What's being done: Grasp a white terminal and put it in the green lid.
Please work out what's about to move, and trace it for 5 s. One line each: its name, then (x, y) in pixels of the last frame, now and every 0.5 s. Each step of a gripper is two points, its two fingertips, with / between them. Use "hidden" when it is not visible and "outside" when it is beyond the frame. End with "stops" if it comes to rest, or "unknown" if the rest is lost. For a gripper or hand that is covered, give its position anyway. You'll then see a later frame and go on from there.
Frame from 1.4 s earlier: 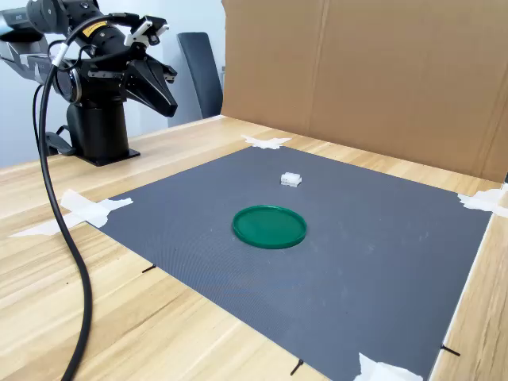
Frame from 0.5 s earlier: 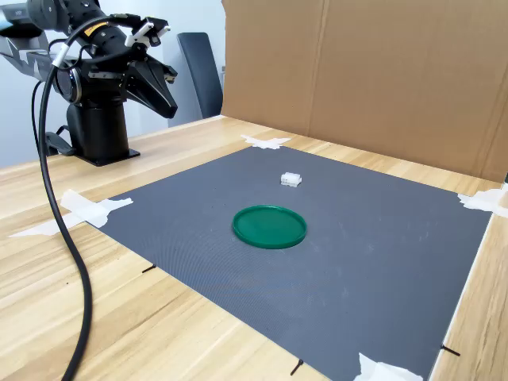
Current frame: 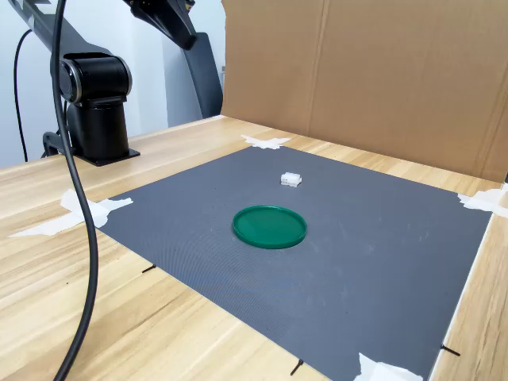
black robot gripper: (194, 40)/(190, 48) (219, 46)/(222, 52) (245, 52)/(254, 56) (267, 62)/(282, 64) (275, 88)/(292, 91) (263, 112)/(281, 118) (270, 141)/(288, 148) (274, 164)/(294, 172) (280, 176)/(300, 186) (278, 162)/(299, 170) (274, 153)/(296, 160)

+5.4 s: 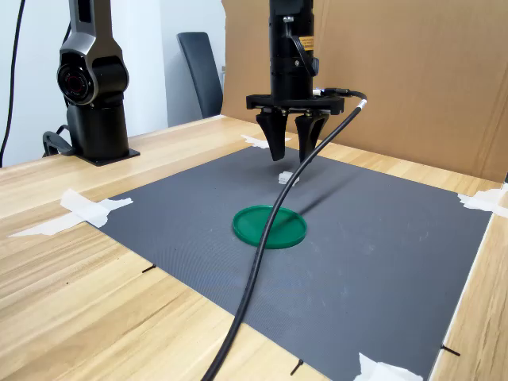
white terminal block: (289, 179) (289, 179) (292, 179) (295, 180) (298, 181) (299, 180) (302, 182) (301, 182) hidden hidden hidden
black robot gripper: (277, 160)/(306, 164) (274, 179)/(303, 184) (278, 178)/(306, 184) (281, 178)/(309, 185) (285, 178)/(311, 185) (286, 181)/(309, 187) (290, 183)/(312, 189) (291, 183)/(310, 189) (287, 174)/(303, 181) (277, 175)/(291, 184) (258, 202)/(269, 213)

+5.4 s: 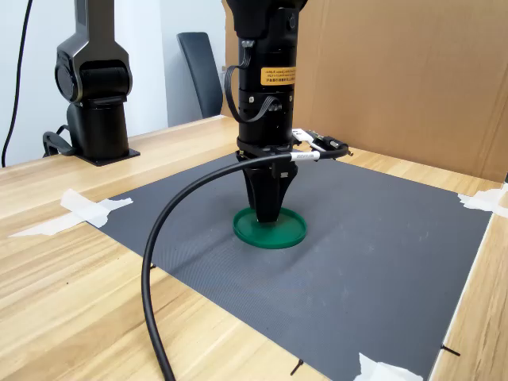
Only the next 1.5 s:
black robot gripper: (257, 210)/(268, 221) (273, 161)/(282, 172) (277, 14)/(281, 22) (206, 34)/(204, 42)

